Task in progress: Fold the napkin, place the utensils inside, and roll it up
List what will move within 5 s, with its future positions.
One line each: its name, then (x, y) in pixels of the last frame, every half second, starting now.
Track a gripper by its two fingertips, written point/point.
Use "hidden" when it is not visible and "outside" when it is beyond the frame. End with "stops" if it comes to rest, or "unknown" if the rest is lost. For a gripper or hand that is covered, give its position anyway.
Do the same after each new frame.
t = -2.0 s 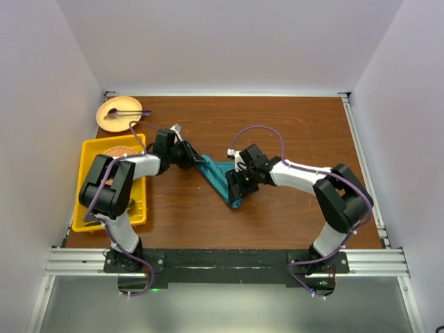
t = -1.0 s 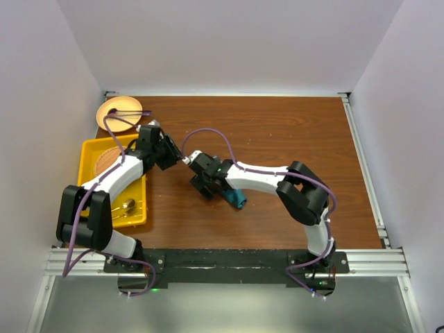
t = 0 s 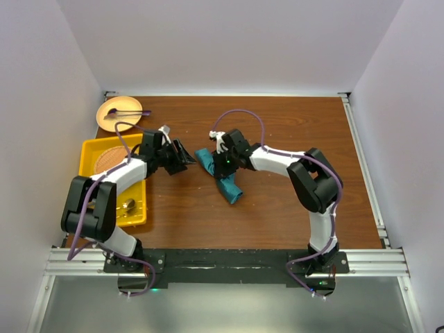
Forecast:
teal cloth napkin: (219, 175) (224, 174) (231, 175) (234, 174) (234, 174) (227, 175) (222, 179) (226, 180) stops
robot's left gripper: (187, 167)/(196, 162) (211, 169)/(217, 164) (218, 156)/(224, 151) (217, 156)/(223, 151) (191, 154)/(200, 148) (192, 160)/(200, 154) (198, 159)/(207, 154) (218, 161)/(225, 156) stops
robot's right gripper: (215, 176)/(217, 175) (218, 176)/(219, 176) (226, 171)/(230, 174) (233, 167)/(245, 165) (222, 178)/(238, 167) (229, 175)/(233, 172) (216, 181)/(218, 181) (221, 180)/(222, 181) (222, 180)/(225, 181) (233, 182)/(243, 181) (243, 198)/(254, 195)

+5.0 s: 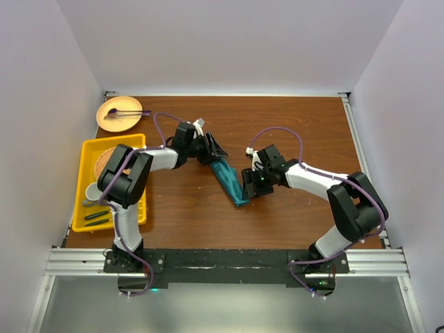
teal cloth napkin: (228, 180) (229, 178) (229, 178) (229, 178) (229, 177) (223, 176) (223, 177) (230, 178) (234, 178) stops
robot's left gripper: (220, 159)/(227, 155) (203, 136)/(212, 130) (173, 150)/(183, 142) (175, 153)/(185, 145) (177, 152)/(186, 145) (179, 152)/(188, 145) (190, 153)/(198, 146) (218, 161)/(226, 154) (226, 156)/(232, 149) (227, 152)/(234, 146) (216, 162)/(229, 155)
robot's right gripper: (243, 198)/(254, 195) (218, 177)/(237, 167) (214, 185)/(227, 175) (217, 182)/(230, 173) (223, 176)/(229, 172) (221, 173)/(222, 172) (216, 180)/(216, 180) (226, 177)/(226, 177) (230, 173)/(233, 175) (236, 174)/(237, 174) (236, 174)/(237, 174)

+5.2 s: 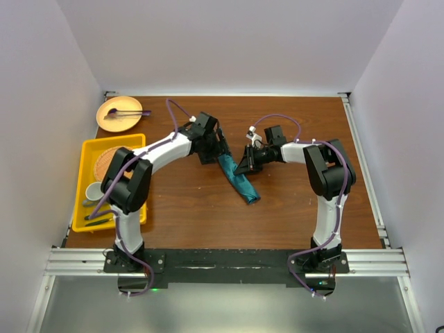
teal cloth napkin: (237, 176) (237, 176) (237, 176) (237, 176) (236, 177) (233, 177) (226, 176) (221, 182) (235, 180) stops
robot's left gripper: (216, 161)/(230, 154) (219, 165)/(233, 158) (222, 161)/(225, 160) (223, 162)/(225, 161) (223, 162)/(225, 161) (220, 163)/(222, 162) (197, 159)/(210, 153) (207, 155)/(219, 150) (226, 157)/(236, 153) (230, 155)/(239, 151) (229, 154)/(238, 150)
robot's right gripper: (236, 174)/(237, 174) (235, 174)/(236, 174) (230, 175)/(234, 175) (227, 177)/(243, 169) (225, 183)/(241, 170) (228, 178)/(233, 174) (219, 180)/(221, 179) (216, 181)/(218, 181) (229, 176)/(230, 177) (231, 175)/(234, 177) (240, 177)/(248, 178)

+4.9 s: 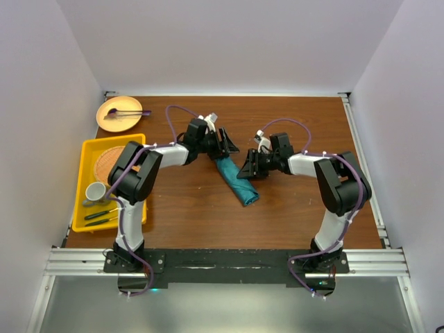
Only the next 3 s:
robot's left gripper: (229, 154)/(238, 150) (231, 152)/(240, 148) (229, 149)/(239, 146) (225, 148)/(234, 143) (222, 149)/(232, 145) (221, 135)/(231, 133) (207, 126)/(220, 130)
robot's right gripper: (237, 176)/(244, 177) (246, 186)/(254, 186) (249, 184)/(259, 182) (244, 184)/(252, 183) (245, 192)/(253, 191) (253, 194)/(258, 194) (266, 155)/(290, 152)

